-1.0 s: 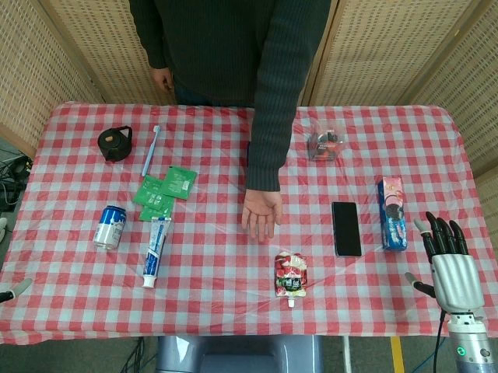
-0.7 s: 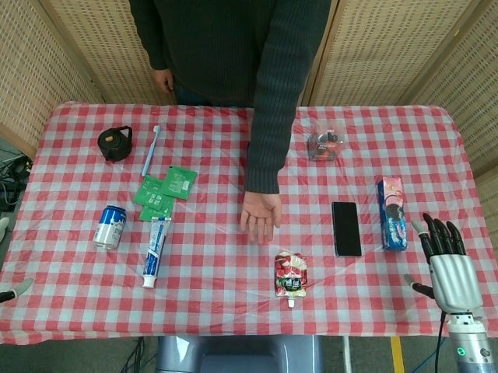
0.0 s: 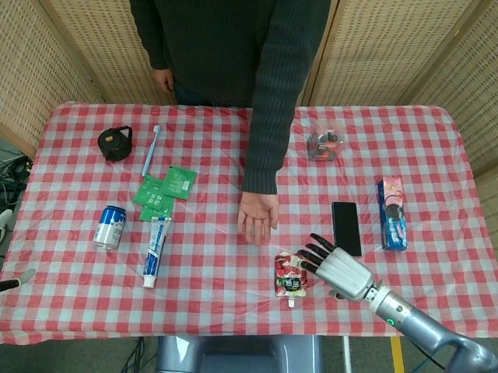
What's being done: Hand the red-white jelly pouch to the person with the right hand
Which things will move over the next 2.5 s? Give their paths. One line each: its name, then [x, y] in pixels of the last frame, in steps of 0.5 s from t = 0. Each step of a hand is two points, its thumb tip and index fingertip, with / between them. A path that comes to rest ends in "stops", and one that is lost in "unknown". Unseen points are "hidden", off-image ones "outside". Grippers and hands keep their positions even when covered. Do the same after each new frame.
red-white jelly pouch: [291, 277] [291, 277] [292, 277] [292, 275] [277, 255] [261, 232]
right robot hand: [330, 293]/[300, 263] [278, 295]/[259, 280] [286, 290]/[268, 277] [288, 286]/[272, 277] [272, 265]/[258, 253] [256, 240]/[242, 225]

